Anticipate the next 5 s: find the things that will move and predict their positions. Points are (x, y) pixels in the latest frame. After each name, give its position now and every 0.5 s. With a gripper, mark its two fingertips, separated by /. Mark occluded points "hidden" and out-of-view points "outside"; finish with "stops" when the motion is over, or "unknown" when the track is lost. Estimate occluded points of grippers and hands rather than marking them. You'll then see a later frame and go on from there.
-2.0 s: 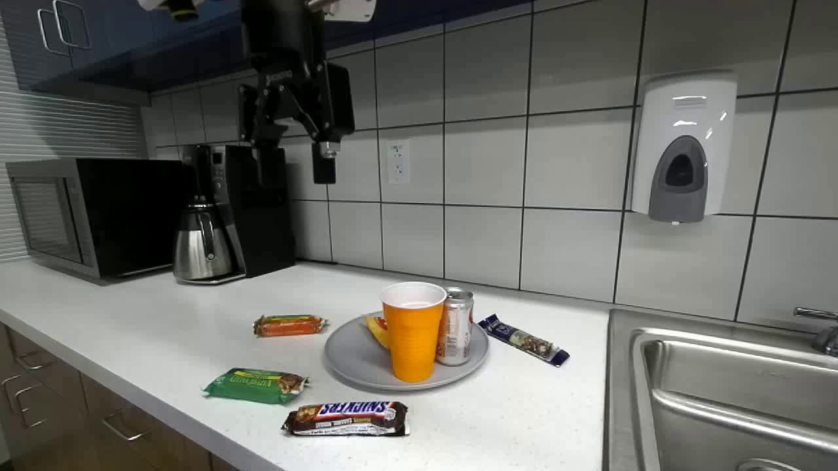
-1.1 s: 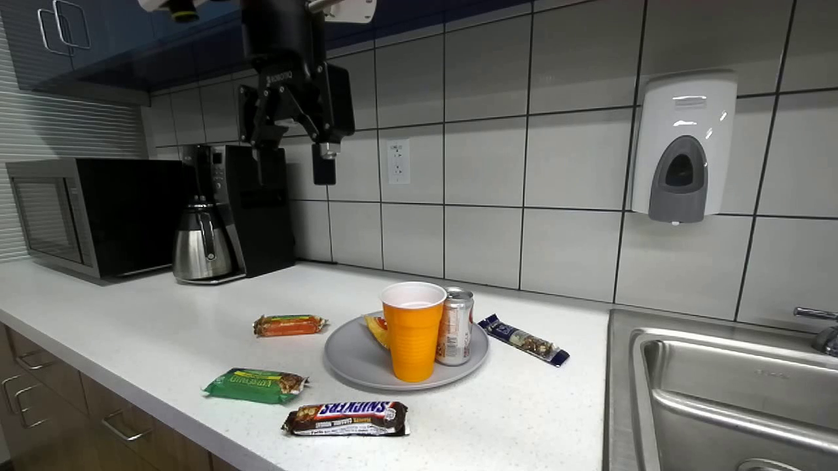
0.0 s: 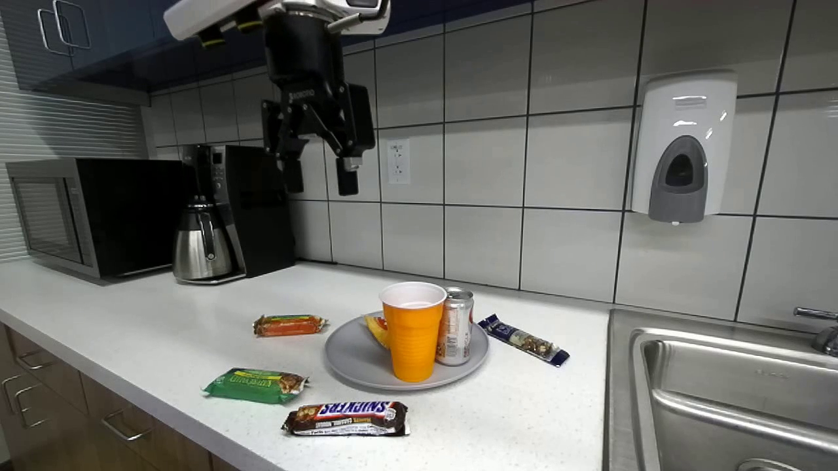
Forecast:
orange plastic cup: (414, 332) (414, 332) (414, 332) (414, 332) (414, 332) (414, 332) (414, 332) (414, 332) (415, 329) (414, 317) (404, 302)
gripper: (351, 193)/(297, 192) (370, 215)/(318, 211) (382, 235)/(329, 230) (397, 256)/(347, 250) (406, 278)/(357, 270) (412, 294)/(364, 285) (415, 302)/(367, 293) (407, 306)/(377, 300) (394, 306)/(391, 306) (395, 295)/(393, 294) (382, 279)/(380, 278)

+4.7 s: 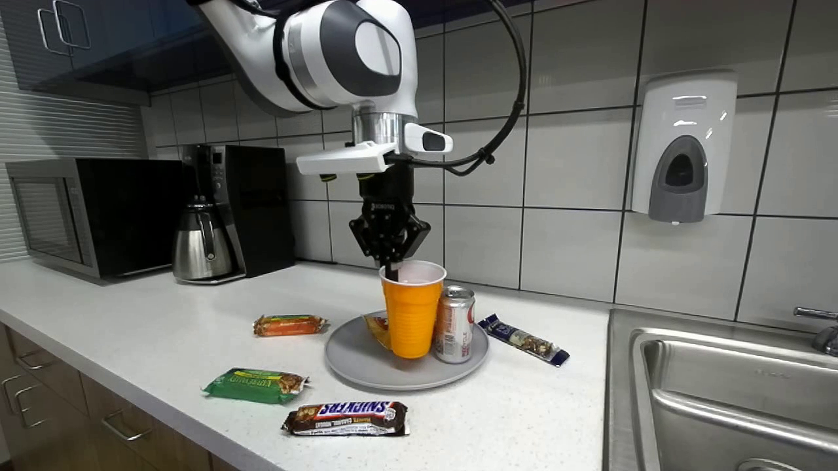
orange plastic cup: (412, 309) (397, 295) (404, 296) (415, 298) (453, 318) (483, 347) (501, 372) (514, 394) (513, 402) (506, 402) (505, 402)
gripper: (391, 286)/(389, 286) (375, 271)/(373, 271) (370, 265)/(368, 265) (392, 269)/(390, 269) (427, 286)/(425, 285) (454, 314)/(451, 314) (477, 341)/(474, 340) (484, 354)/(481, 353) (483, 360)/(480, 359) (505, 354)/(470, 339) (515, 314)/(460, 297)

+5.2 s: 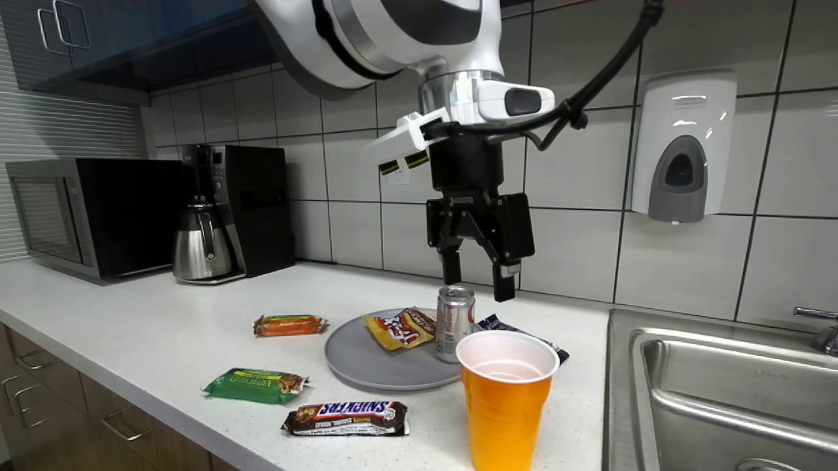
silver soda can: (454, 324) (454, 324) (454, 324) (454, 324) (454, 324) (454, 324) (454, 324) (454, 324) (454, 324) (461, 317) (471, 308)
gripper: (506, 299)/(454, 285) (480, 282)/(433, 272) (478, 283)/(433, 275) (482, 292)/(438, 284) (481, 298)/(438, 290) (481, 307)/(440, 298) (475, 314)/(436, 300) (472, 321)/(445, 310) (473, 321)/(447, 311) (474, 316)/(448, 306) (479, 300)/(453, 291)

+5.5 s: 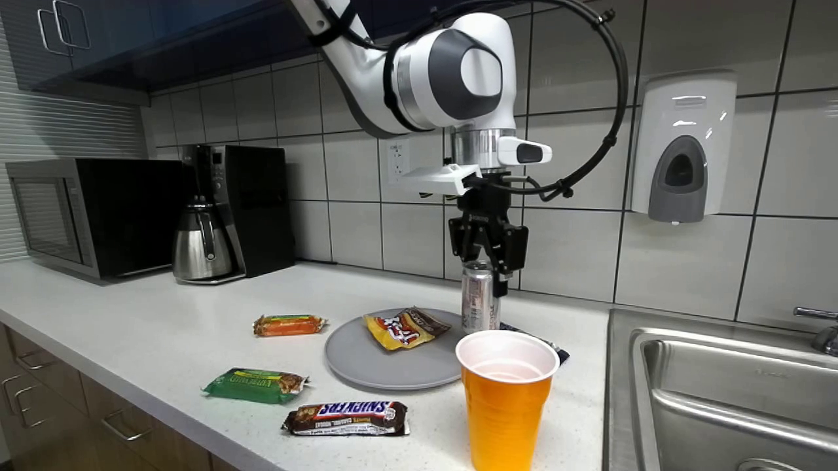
silver soda can: (481, 298) (509, 308) (538, 318) (554, 338) (567, 351) (571, 360) stops
gripper: (500, 297)/(473, 287) (533, 305)/(502, 293) (564, 319)/(529, 305) (581, 338)/(544, 322) (594, 352)/(555, 335) (612, 350)/(554, 326) (620, 333)/(560, 311) (618, 309)/(559, 291) (596, 284)/(539, 271) (550, 276)/(495, 265) (500, 273)/(449, 263)

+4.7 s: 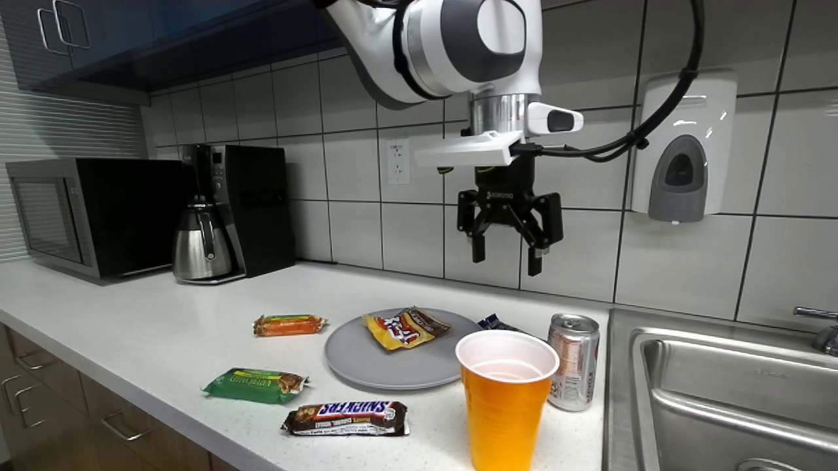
yellow and brown snack packet: (406, 328) (406, 328) (406, 328) (406, 328) (406, 328) (406, 328) (406, 328) (406, 328) (407, 322) (401, 318) (392, 301)
gripper: (535, 275)/(481, 264) (481, 272)/(431, 263) (433, 275)/(388, 267) (405, 285)/(364, 276) (406, 304)/(369, 292) (413, 314)/(380, 301) (420, 321)/(388, 307) (417, 328)/(394, 318) (410, 322)/(404, 319) (404, 316)/(404, 316) (396, 298)/(395, 298)

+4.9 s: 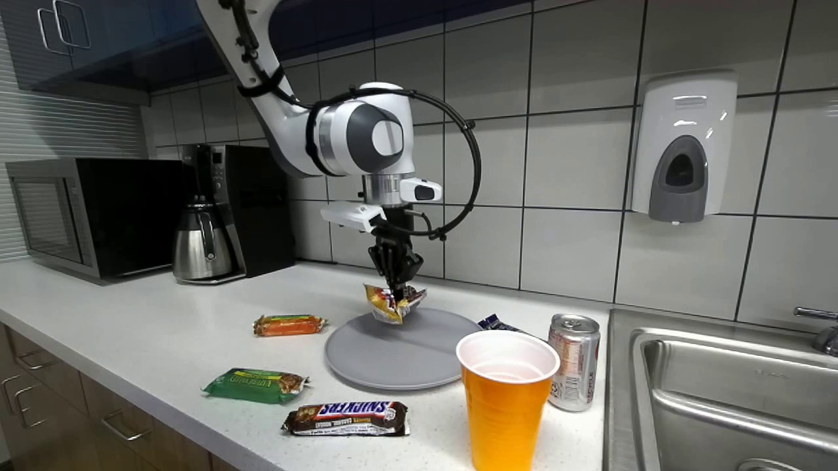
yellow and brown snack packet: (394, 304) (376, 283) (348, 278) (324, 279) (308, 284) (302, 287) (298, 289) (301, 292) (306, 292) stops
gripper: (397, 301)/(397, 301) (380, 280)/(379, 280) (353, 275)/(352, 275) (328, 277)/(328, 277) (312, 283)/(312, 283) (304, 286)/(304, 286) (301, 286)/(300, 286) (304, 289)/(304, 288) (310, 288)/(308, 287) (322, 286)/(302, 283) (330, 283)/(300, 279)

